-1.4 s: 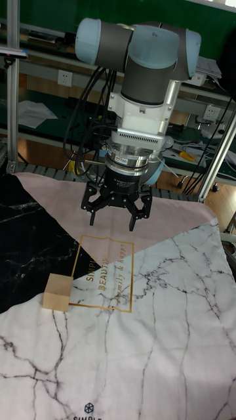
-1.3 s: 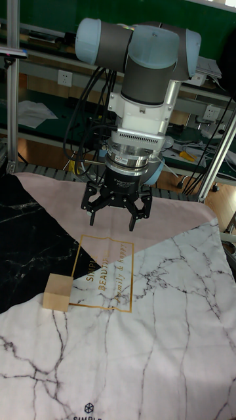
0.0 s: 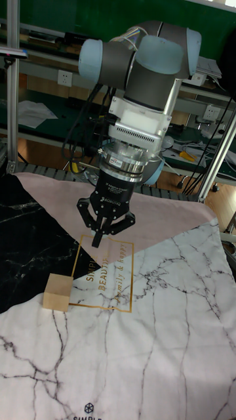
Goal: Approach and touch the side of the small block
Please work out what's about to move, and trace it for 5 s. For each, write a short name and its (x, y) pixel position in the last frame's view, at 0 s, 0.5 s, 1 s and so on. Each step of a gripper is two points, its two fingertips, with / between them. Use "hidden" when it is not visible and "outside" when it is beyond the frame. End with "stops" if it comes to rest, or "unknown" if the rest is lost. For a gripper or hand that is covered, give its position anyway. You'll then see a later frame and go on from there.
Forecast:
black two-finger gripper: (94, 246)/(97, 247) (89, 247)/(92, 248) (84, 247)/(87, 248) (81, 248)/(84, 250) (80, 251)/(83, 252) (79, 253)/(82, 254) (73, 259)/(76, 260) (64, 268)/(67, 269) (63, 272)/(66, 273) (62, 276)/(65, 277) (62, 278)/(65, 279)

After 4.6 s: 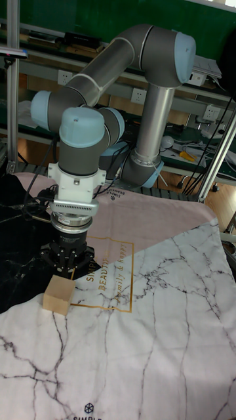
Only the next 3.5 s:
black two-finger gripper: (62, 277)/(65, 278) (62, 278)/(65, 279) (61, 279)/(64, 280) (59, 280)/(62, 281) (57, 281)/(59, 282) (60, 278)/(62, 278) (66, 272)/(69, 273) (71, 268)/(74, 268)

